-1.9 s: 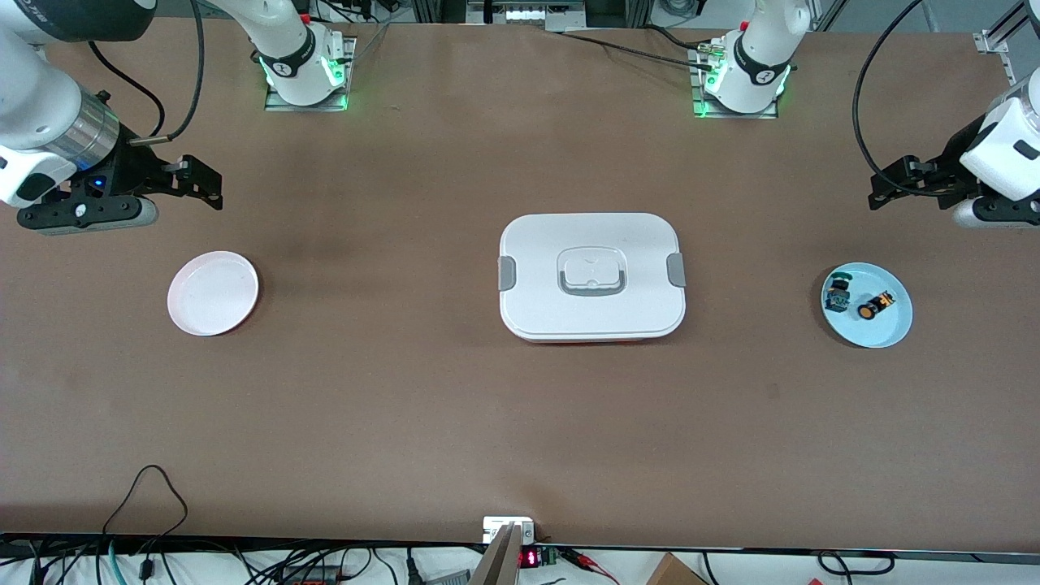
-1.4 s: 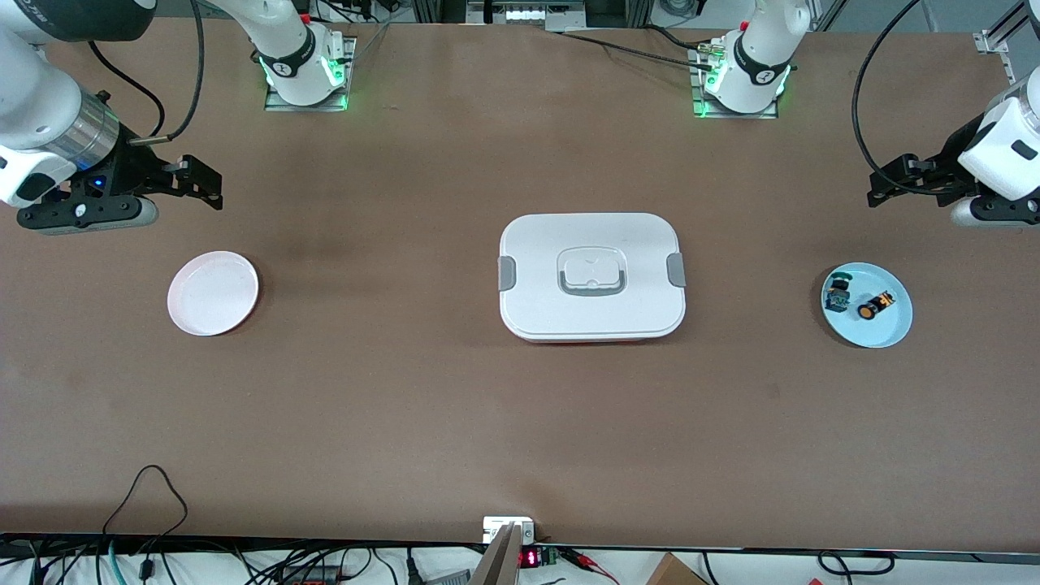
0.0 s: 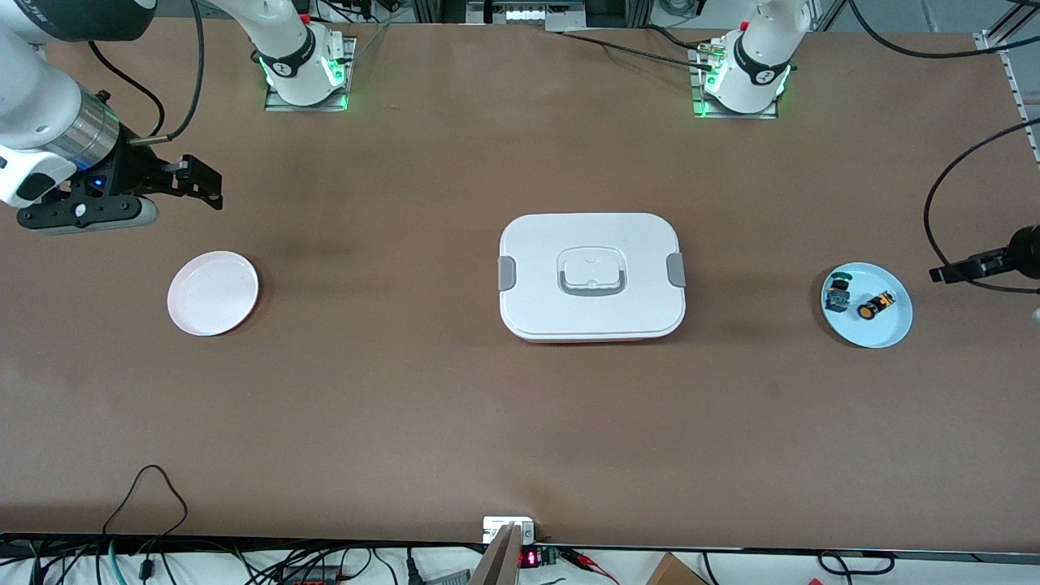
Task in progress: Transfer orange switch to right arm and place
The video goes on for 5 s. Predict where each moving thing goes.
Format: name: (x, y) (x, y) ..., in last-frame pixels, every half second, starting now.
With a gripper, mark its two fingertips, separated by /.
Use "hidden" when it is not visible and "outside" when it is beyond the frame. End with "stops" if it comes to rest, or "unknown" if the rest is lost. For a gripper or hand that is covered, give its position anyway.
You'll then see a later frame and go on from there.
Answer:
orange and black switch: (876, 305) (876, 305) (876, 305) (876, 305) (873, 305) (873, 304) (878, 294) (840, 273) (743, 264) (633, 274) (559, 269)
robot's left gripper: (933, 276)/(979, 263) (887, 303)/(926, 289) (872, 312)/(908, 298) (866, 315)/(900, 301) (860, 314)/(892, 301) (857, 309)/(883, 299) (883, 305)/(914, 301) (827, 260)/(853, 271) (725, 248)/(732, 282) (609, 257)/(605, 301) (554, 239)/(549, 285)
robot's right gripper: (152, 209)/(214, 203) (153, 209)/(215, 203) (153, 209)/(216, 203) (153, 209)/(216, 203) (153, 209)/(216, 203) (154, 209)/(217, 203) (154, 209)/(216, 203) (153, 209)/(216, 203) (145, 211)/(209, 205) (156, 211)/(221, 203) (242, 206)/(296, 185)

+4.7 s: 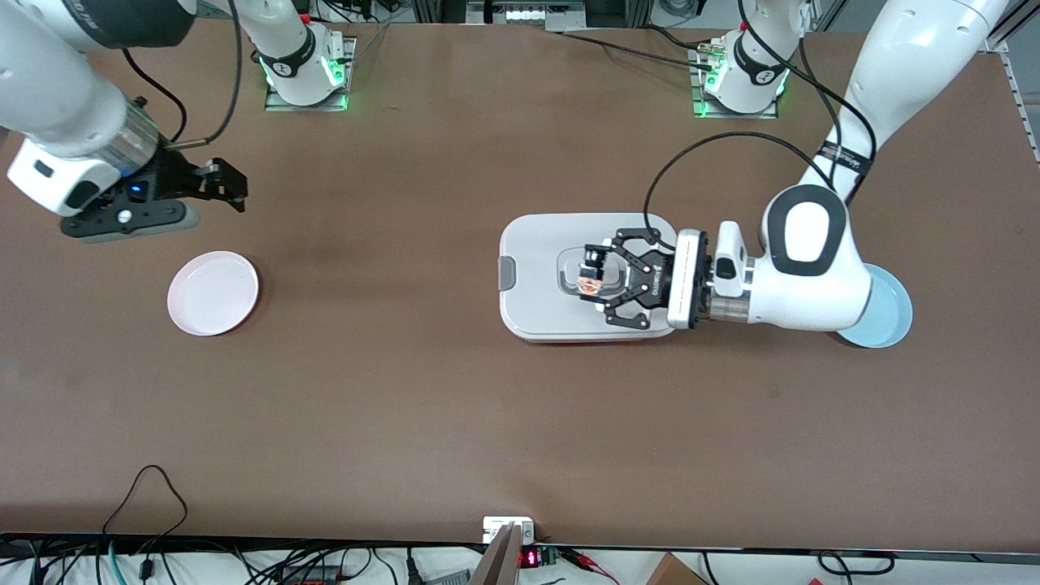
orange and black switch: (591, 278) (542, 267) (528, 265) (528, 265) (528, 264) (527, 264) (526, 263) (526, 263) (520, 264) (508, 266) (495, 268)
robot's left gripper: (583, 250)/(578, 294) (532, 241)/(530, 287) (519, 238)/(519, 284) (519, 238)/(519, 284) (519, 238)/(519, 283) (518, 237)/(518, 282) (517, 236)/(517, 282) (518, 236)/(518, 281) (518, 236)/(518, 282) (521, 228)/(521, 288) (523, 229)/(523, 289)
robot's right gripper: (174, 214)/(238, 205) (291, 198)/(335, 173) (384, 233)/(399, 222) (451, 282)/(451, 282) (513, 274)/(520, 276) (516, 267)/(520, 270) (518, 266)/(522, 267) (527, 263)/(530, 264) (529, 263)/(531, 263) (521, 268)/(523, 269) (504, 272)/(505, 273)

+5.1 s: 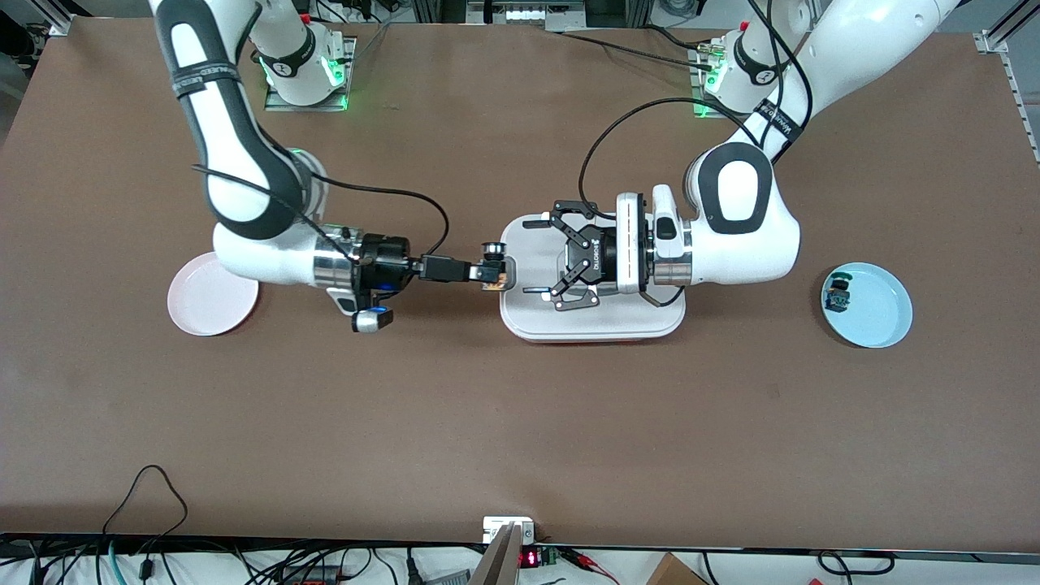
orange and black switch: (494, 268) (397, 259) (299, 251) (268, 252) (241, 254) (220, 259) (232, 281) stops
robot's left gripper: (523, 229)/(523, 289) (534, 228)/(533, 288) (599, 218)/(590, 277) (647, 198)/(638, 254) (723, 209)/(736, 261) (772, 227)/(803, 272) (802, 207)/(855, 236) (825, 202)/(890, 220) (877, 194)/(944, 199) stops
robot's right gripper: (498, 273)/(499, 273) (414, 275)/(418, 273) (301, 259)/(309, 254) (203, 249)/(219, 244) (198, 250)/(215, 246) (211, 266)/(226, 263) (220, 290)/(235, 287) (208, 294)/(234, 289) (188, 271)/(236, 261) (162, 211)/(218, 200) (130, 199)/(191, 189)

